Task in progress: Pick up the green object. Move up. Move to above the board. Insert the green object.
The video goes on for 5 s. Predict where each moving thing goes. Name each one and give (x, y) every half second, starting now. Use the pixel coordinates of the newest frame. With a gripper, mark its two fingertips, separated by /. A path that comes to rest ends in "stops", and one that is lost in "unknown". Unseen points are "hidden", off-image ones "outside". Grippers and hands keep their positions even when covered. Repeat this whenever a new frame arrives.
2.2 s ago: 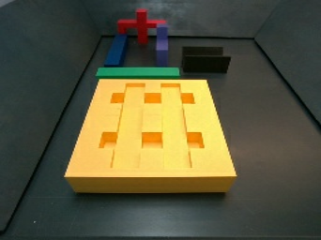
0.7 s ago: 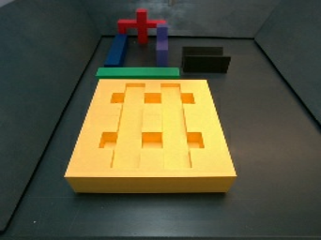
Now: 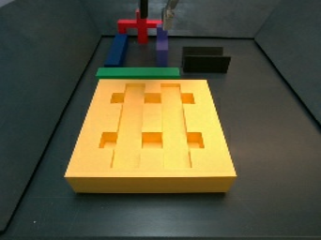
green bar: (138, 78) (138, 78) (138, 78) (138, 78) (138, 78) (138, 77) (138, 77) (139, 77) (140, 77) (139, 70) (138, 60)
robot gripper: (167, 31)/(144, 19) (156, 48)/(142, 35) (145, 66)/(139, 52) (136, 81)/(137, 66) (133, 85)/(134, 70) (133, 85)/(134, 73) (133, 85)/(134, 76) (134, 85)/(135, 76) (134, 85)/(135, 76) (134, 76)/(135, 68) (132, 63)/(133, 55)

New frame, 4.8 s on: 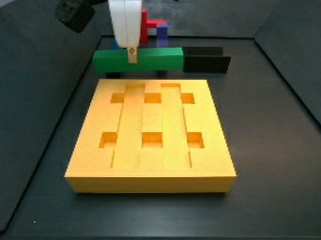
green bar: (138, 60) hidden hidden hidden hidden hidden hidden hidden (121, 24) (129, 67) (134, 96)
robot gripper: (132, 63)/(133, 55) outside outside outside outside outside outside outside (147, 18)/(105, 17) (150, 64)/(114, 62) (151, 94)/(120, 92)

